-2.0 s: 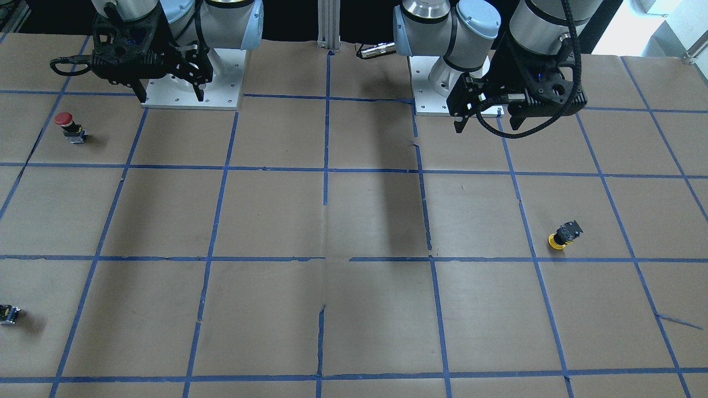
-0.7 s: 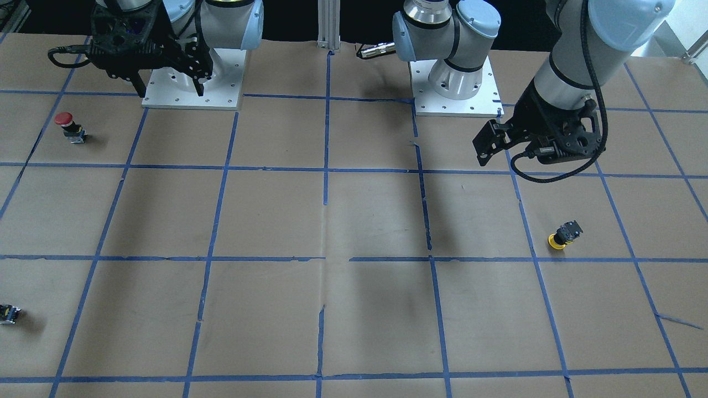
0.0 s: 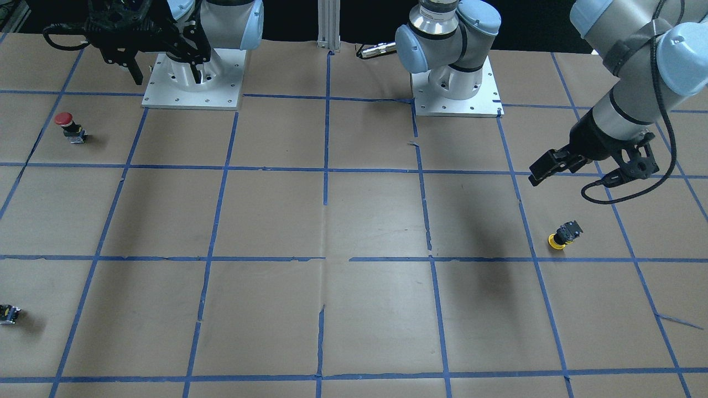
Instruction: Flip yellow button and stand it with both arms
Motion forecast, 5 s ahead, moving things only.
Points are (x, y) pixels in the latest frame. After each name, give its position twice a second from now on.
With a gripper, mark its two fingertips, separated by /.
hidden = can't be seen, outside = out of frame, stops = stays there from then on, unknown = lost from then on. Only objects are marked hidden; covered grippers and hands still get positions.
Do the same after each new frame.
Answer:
yellow push button: (565, 235) (565, 235) (565, 235) (565, 235) (565, 235) (565, 235) (559, 236) (497, 246) (421, 237) (339, 221) (302, 195)
robot's left gripper: (567, 170)/(532, 182) (583, 195)/(553, 209) (579, 209)/(550, 222) (584, 219)/(555, 231) (582, 221)/(554, 232) (572, 226)/(560, 231) (567, 227)/(557, 232) (517, 234)/(509, 240) (421, 228)/(416, 235) (334, 199)/(331, 208) (281, 160)/(279, 171)
robot's right gripper: (197, 81)/(144, 83) (200, 79)/(147, 81) (202, 79)/(151, 80) (208, 71)/(157, 73) (226, 59)/(177, 67) (208, 68)/(156, 75) (194, 67)/(140, 71) (194, 58)/(140, 61) (194, 62)/(140, 65) (196, 69)/(145, 66) (197, 64)/(162, 59)

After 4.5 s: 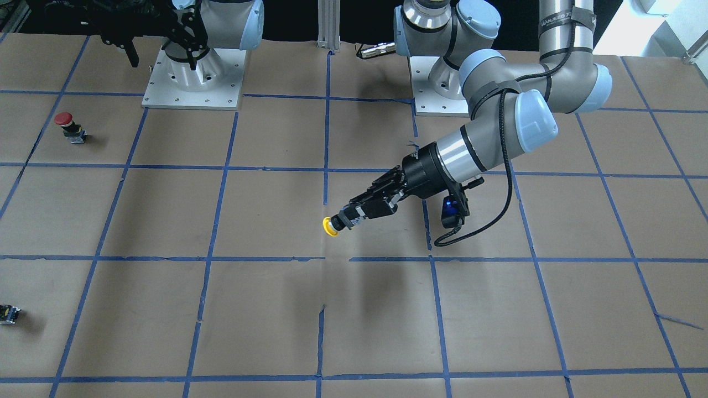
yellow push button: (340, 221) (303, 196) (266, 170) (235, 145) (225, 122) (214, 100) (207, 85) (203, 82) (200, 79) (198, 74) (196, 69)
robot's left gripper: (336, 200)/(332, 209) (282, 161)/(280, 172) (260, 142)/(258, 155) (241, 120)/(238, 133) (231, 95)/(227, 108) (227, 76)/(222, 89) (223, 71)/(218, 85) (220, 71)/(215, 85) (218, 67)/(213, 81) (215, 63)/(210, 77) (214, 56)/(209, 69)
robot's right gripper: (196, 69)/(145, 66) (198, 65)/(162, 59) (179, 59)/(173, 44) (183, 84)/(187, 62) (188, 105)/(191, 76) (192, 107)/(195, 74) (197, 100)/(201, 66) (199, 94)/(204, 60) stops

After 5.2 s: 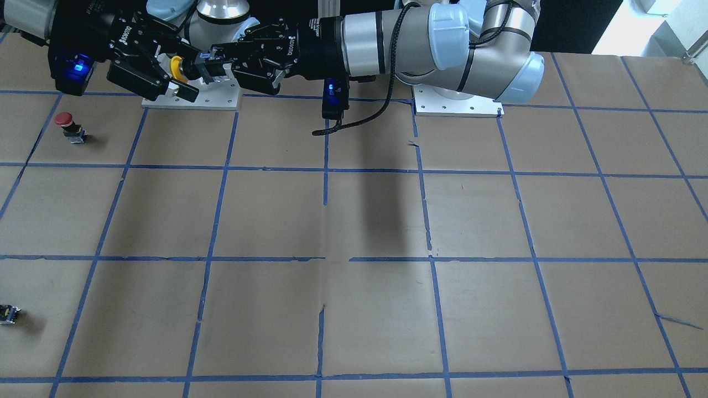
yellow push button: (195, 67) (194, 64) (194, 61) (193, 57) (192, 54) (192, 52) (192, 52) (193, 51) (194, 50) (193, 48) (188, 52)
robot's left gripper: (213, 55)/(208, 69) (213, 54)/(208, 68) (213, 51)/(208, 65) (209, 42)/(204, 55) (209, 34)/(204, 46) (210, 44)/(205, 57) (210, 43)/(206, 56) (211, 42)/(206, 55) (211, 40)/(206, 53) (213, 39)/(205, 58) (220, 28)/(208, 59)
robot's right gripper: (198, 94)/(204, 60) (200, 81)/(205, 48) (201, 80)/(206, 48) (196, 83)/(200, 49) (179, 83)/(185, 48) (182, 76)/(188, 40) (184, 73)/(191, 37) (187, 72)/(192, 41) (193, 67)/(196, 50) (193, 67)/(196, 51) (189, 71)/(191, 57)

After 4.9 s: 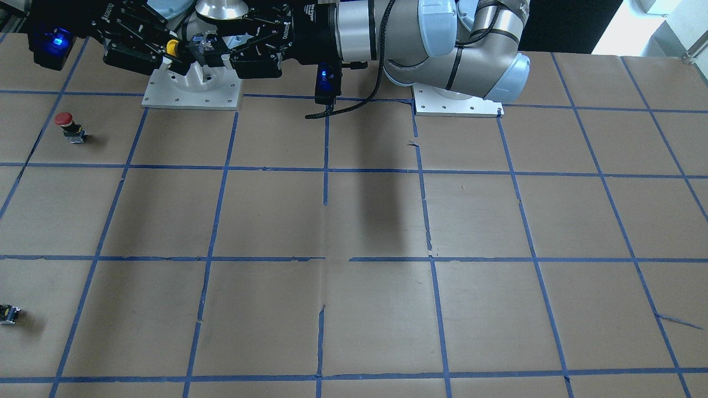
yellow push button: (191, 50) (171, 65) (151, 79) (115, 107) (75, 139) (49, 167) (34, 192) (31, 210) (30, 218) (35, 211) (40, 211)
robot's left gripper: (217, 31)/(206, 57) (226, 30)/(214, 61) (228, 64)/(211, 85) (224, 81)/(203, 96) (226, 68)/(207, 90) (227, 60)/(207, 79) (223, 55)/(200, 69) (213, 28)/(182, 17) outside outside outside/(201, 7)
robot's right gripper: (190, 70)/(193, 55) (171, 81)/(171, 68) (136, 102)/(128, 96) (102, 119)/(83, 125) (85, 150)/(64, 162) (70, 173)/(52, 188) (52, 192)/(37, 207) (46, 212)/(32, 226) (45, 216)/(31, 230) (49, 205)/(36, 218) (59, 202)/(47, 215)

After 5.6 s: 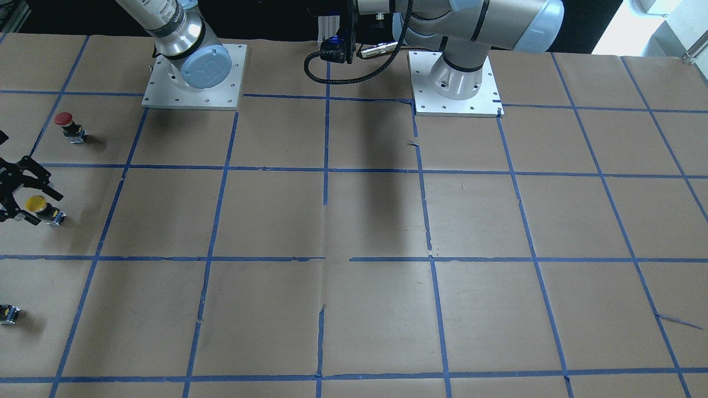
robot's left gripper: outside outside outside outside outside outside (365, 12)/(338, 16) (377, 40)/(353, 51) outside/(328, 3) outside outside
robot's right gripper: (63, 201)/(43, 222) (48, 188)/(15, 219) (39, 166)/outside (58, 165)/(11, 174) (100, 166)/(54, 155) (140, 135)/(92, 117) (206, 123)/(156, 108) (200, 124)/(150, 110) (203, 126)/(155, 114) stops

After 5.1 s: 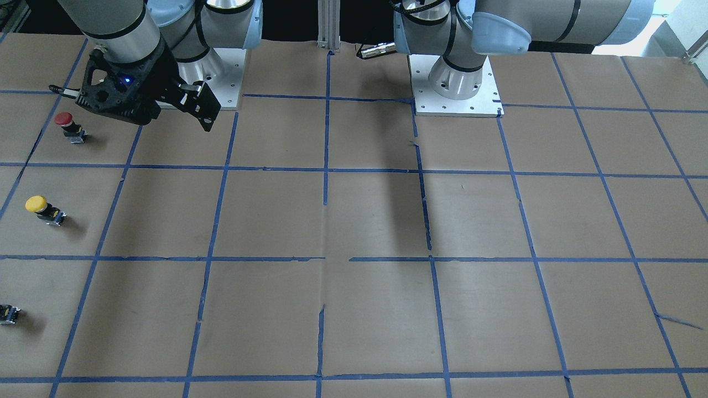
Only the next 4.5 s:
robot's left gripper: outside outside outside outside (297, 17)/outside (302, 66)/(298, 45) (329, 144)/(312, 131) (375, 176)/(344, 174) (420, 147)/(383, 152) (472, 93)/(431, 98)

